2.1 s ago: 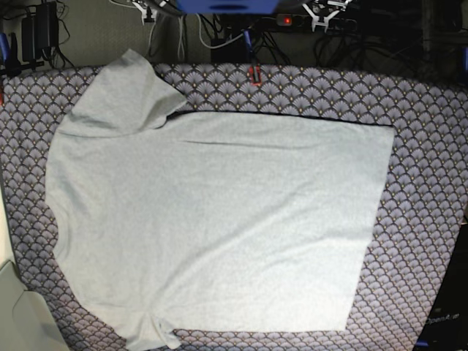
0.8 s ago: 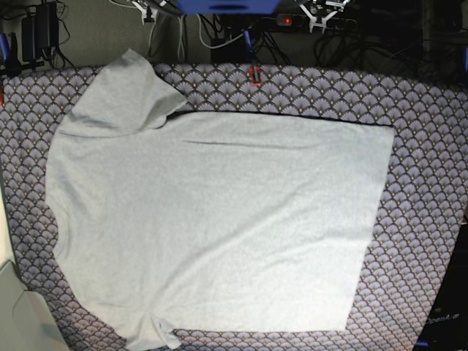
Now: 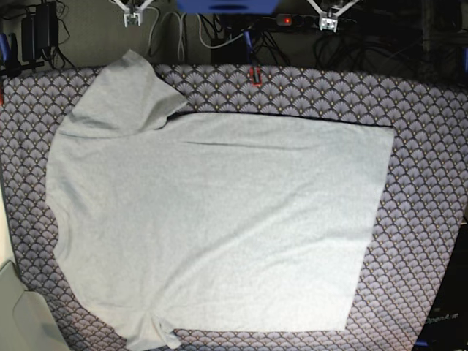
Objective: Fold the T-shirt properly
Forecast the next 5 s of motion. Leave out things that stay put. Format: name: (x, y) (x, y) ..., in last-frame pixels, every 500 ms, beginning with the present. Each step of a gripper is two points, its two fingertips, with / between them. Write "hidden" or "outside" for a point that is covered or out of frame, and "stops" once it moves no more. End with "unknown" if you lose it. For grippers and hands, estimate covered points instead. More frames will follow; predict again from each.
robot's left gripper: (316, 7)/(316, 7) (342, 27)/(342, 27) (357, 47)/(348, 46) (382, 63)/(358, 61) (404, 89)/(382, 91) (407, 100)/(385, 103) (404, 105)/(384, 109) (398, 127)/(379, 134) (394, 132)/(377, 139) (381, 134)/(380, 135) (383, 149)/(382, 149)
robot's right gripper: (146, 2)/(145, 3) (130, 17)/(129, 17) (114, 64)/(105, 64) (104, 108)/(92, 104) (96, 96)/(86, 90) (106, 86)/(97, 79) (117, 78)/(116, 78) (116, 78)/(115, 78) (116, 78)/(115, 77) (116, 82)/(115, 81) (108, 120)/(107, 120)

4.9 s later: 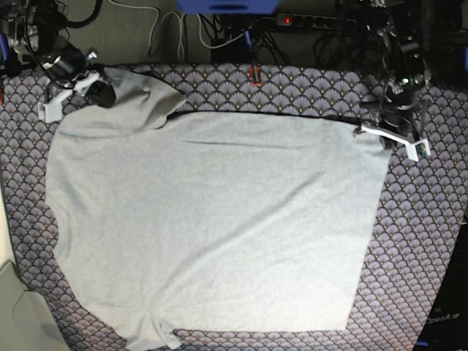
light grey T-shirt: (206, 216) (204, 231) (204, 253) (203, 258) (203, 259) stops
robot's left gripper: (384, 145)/(383, 146) (389, 190)/(388, 190) (375, 226)/(373, 226) (376, 253)/(375, 253) (375, 258)/(374, 259) (365, 269)/(364, 270) (376, 266)/(358, 271) (386, 239)/(362, 244) (383, 221)/(360, 229) (378, 211)/(356, 219) (365, 216)/(363, 216)
robot's right gripper: (112, 105)/(111, 104) (87, 176)/(86, 176) (77, 229)/(76, 229) (90, 253)/(88, 253) (83, 243)/(82, 243) (81, 259)/(80, 259) (85, 259)/(76, 258) (80, 246)/(65, 243) (84, 232)/(69, 230) (77, 225)/(62, 223) (54, 212)/(40, 209)

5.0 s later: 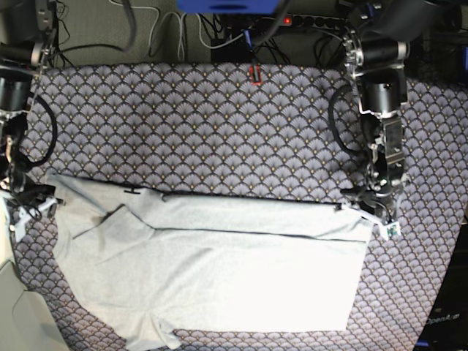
light grey T-shirt: (203, 263) (203, 263) (203, 262) (206, 254) (210, 224) (214, 199) (218, 179) (220, 177) stops
robot's left gripper: (365, 216)/(363, 216) (366, 215)/(364, 216) (368, 213)/(367, 213) (375, 199)/(374, 199) (386, 167)/(385, 168) (401, 140)/(400, 140) (408, 126)/(406, 126) (406, 115)/(404, 116) (411, 107)/(396, 109) (435, 137)/(413, 141) (426, 216)/(405, 224)
robot's right gripper: (54, 212)/(40, 209) (62, 186)/(49, 182) (56, 183)/(55, 183) (58, 179)/(57, 179) (53, 142)/(52, 142) (53, 108)/(52, 108) (49, 98)/(48, 98) (49, 98)/(48, 98) (55, 89)/(39, 94) (20, 139)/(2, 143) (71, 239)/(55, 242)

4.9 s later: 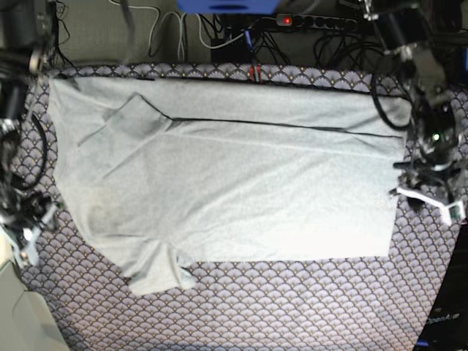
light grey T-shirt: (221, 175) (221, 175) (221, 175) (221, 175) (221, 175) (221, 175) (221, 175) (221, 173) (222, 156) (224, 137) (224, 129)
robot's left gripper: (436, 204)/(415, 211) (416, 240)/(397, 250) (402, 241)/(382, 247) (398, 240)/(379, 247) (396, 232)/(378, 239) (398, 226)/(380, 233) (383, 231)/(382, 231) (385, 226)/(384, 227) (400, 212)/(399, 213) (414, 178)/(413, 179) (419, 149)/(417, 149)
robot's right gripper: (57, 224)/(41, 227) (81, 244)/(65, 244) (93, 226)/(77, 226) (90, 224)/(88, 224) (89, 221)/(88, 221) (89, 221)/(88, 221) (89, 221)/(88, 221) (84, 209)/(82, 209) (68, 199)/(66, 199) (72, 150)/(70, 151) (62, 126)/(60, 127)

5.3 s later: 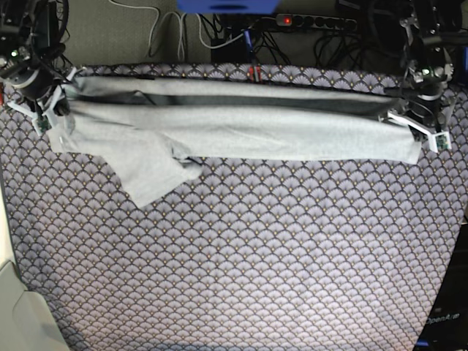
robot's left gripper: (416, 140)/(415, 140) (419, 133)/(414, 134) (430, 147)/(417, 152) (424, 153)/(412, 158) (416, 169)/(404, 174) (417, 169)/(404, 173) (418, 169)/(405, 173) (418, 169)/(405, 173) (419, 169)/(406, 174) (419, 169)/(406, 173) (429, 159)/(417, 164)
robot's right gripper: (67, 112)/(65, 113) (69, 106)/(68, 107) (68, 101)/(63, 104) (43, 120)/(37, 122) (81, 171)/(76, 175) (120, 187)/(105, 195) (140, 189)/(125, 194) (133, 182)/(131, 182) (107, 184)/(105, 185) (90, 126)/(89, 127) (90, 100)/(88, 100)

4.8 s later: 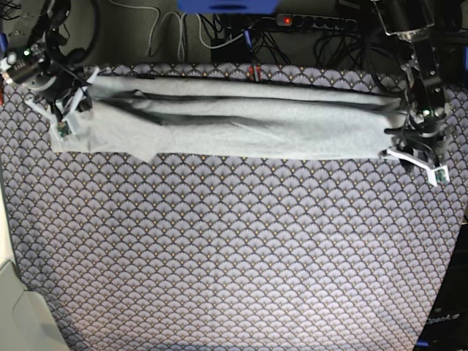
light grey T-shirt: (228, 120) (229, 120) (229, 120) (229, 120) (228, 120) (227, 120) (215, 119) (188, 119) (179, 119) (176, 120) (175, 120)
robot's left gripper: (419, 165)/(406, 170) (429, 151)/(416, 155) (429, 147)/(416, 152) (426, 142)/(406, 151) (414, 134)/(394, 144) (400, 138)/(394, 140) (359, 158)/(355, 160) (249, 147)/(245, 147) (204, 149)/(200, 148) (190, 153)/(185, 152) (199, 159)/(160, 154)
robot's right gripper: (89, 106)/(87, 106) (92, 100)/(90, 101) (95, 90)/(93, 91) (99, 87)/(95, 89) (103, 87)/(94, 90) (102, 90)/(94, 94) (102, 96)/(94, 99) (102, 99)/(93, 103) stops

